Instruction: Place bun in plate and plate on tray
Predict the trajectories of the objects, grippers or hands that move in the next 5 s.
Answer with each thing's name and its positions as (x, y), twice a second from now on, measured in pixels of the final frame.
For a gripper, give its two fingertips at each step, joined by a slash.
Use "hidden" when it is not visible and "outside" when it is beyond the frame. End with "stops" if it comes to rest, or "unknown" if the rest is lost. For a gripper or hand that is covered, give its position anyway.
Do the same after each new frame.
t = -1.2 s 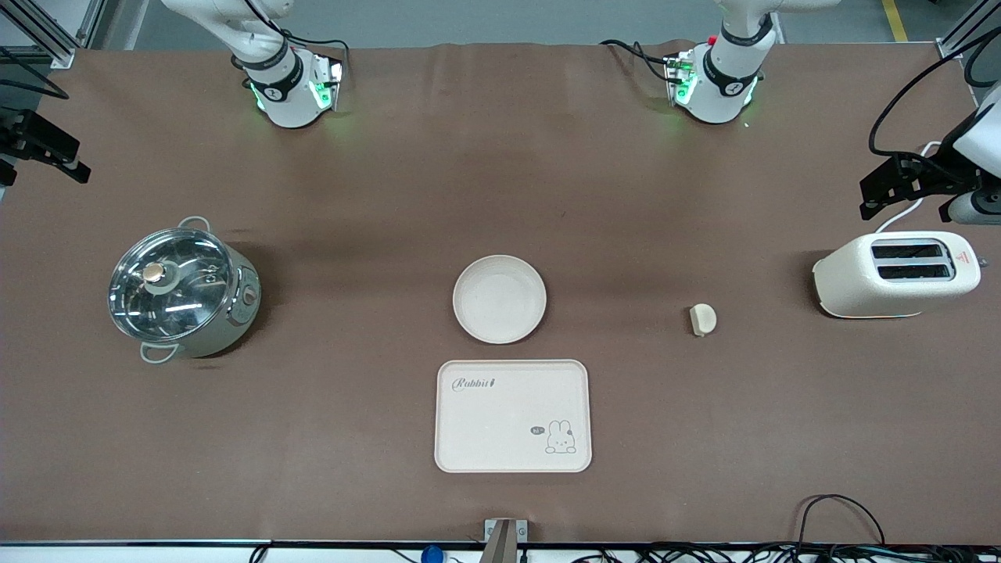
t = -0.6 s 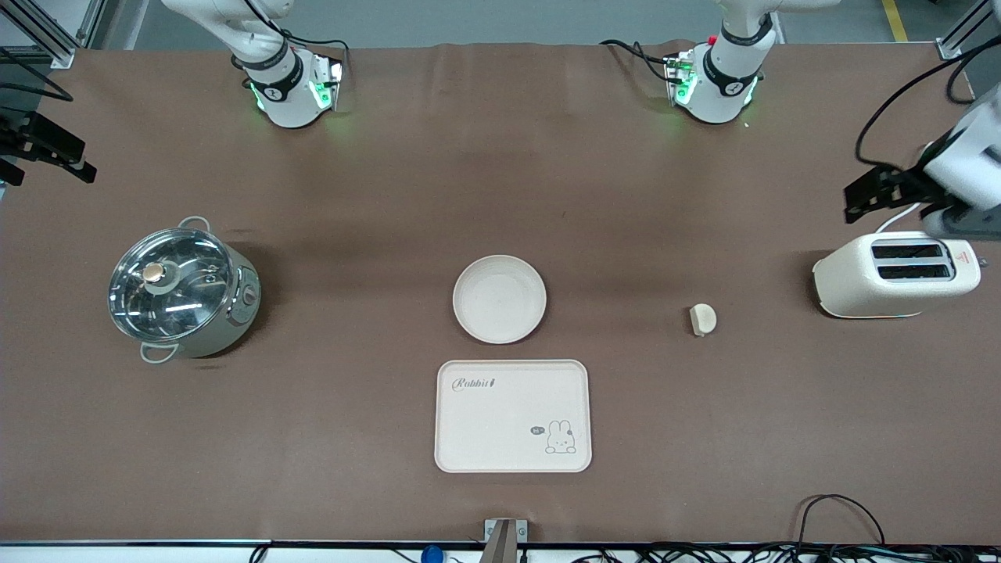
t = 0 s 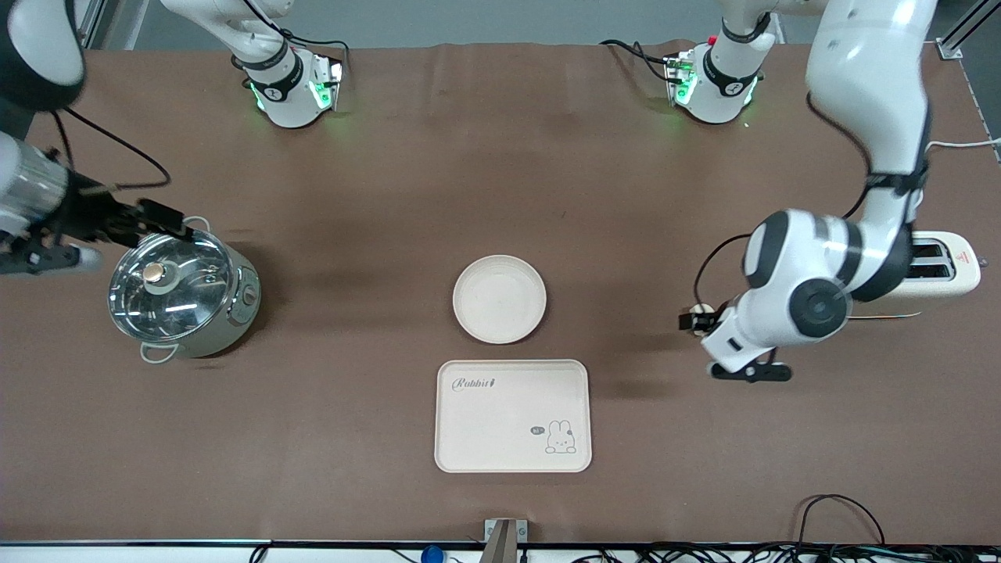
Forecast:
small white bun: (702, 319) (702, 319) (702, 319) (686, 320) (666, 322) (646, 324) (548, 306) (516, 306) hidden hidden (546, 350)
round cream plate: (499, 299) (499, 299) (499, 299) (499, 299) (499, 299) (499, 299) (499, 299) (500, 299) (503, 303) (511, 322) (518, 341)
robot's left gripper: (689, 325)/(736, 326) (674, 333)/(715, 333) (697, 319)/(736, 321) (684, 320)/(716, 323) (689, 323)/(699, 323) (644, 328)/(648, 328) (543, 311)/(546, 310) (508, 306)/(522, 301) (509, 313)/(547, 303) (619, 349)/(667, 348) (771, 312)/(833, 313)
robot's right gripper: (141, 242)/(190, 236) (249, 272)/(290, 266) (331, 275)/(372, 275) (394, 282)/(429, 285) (417, 288)/(450, 291) (423, 292)/(456, 295) (438, 287)/(469, 289) (448, 293)/(470, 295) (459, 295)/(461, 295) (461, 300)/(462, 300) (470, 331)/(471, 331)

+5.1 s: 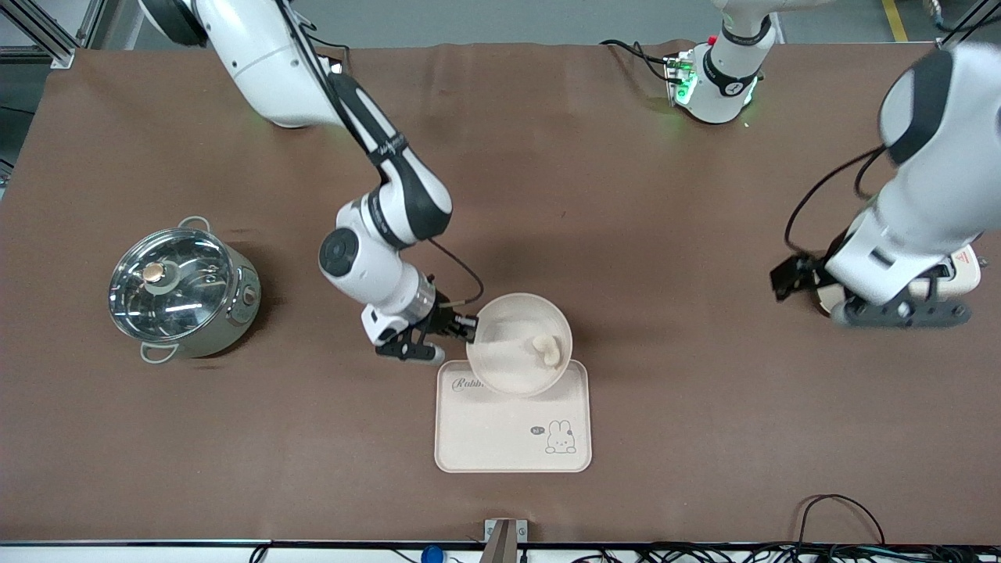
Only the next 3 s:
small white bun: (546, 350) (538, 407) (530, 415) stops
round cream plate: (519, 344) (511, 401) (503, 410) stops
robot's left gripper: (780, 295)/(843, 295) (825, 227)/(894, 227) (809, 211)/(879, 214) (824, 214)/(894, 216) (825, 217)/(896, 219) (826, 217)/(896, 219) (841, 219)/(908, 220)
robot's right gripper: (470, 340)/(472, 340) (466, 396)/(467, 396) (455, 405)/(457, 405) (438, 406)/(468, 410) (385, 383)/(426, 389) (266, 321)/(312, 326) (119, 239)/(175, 243)

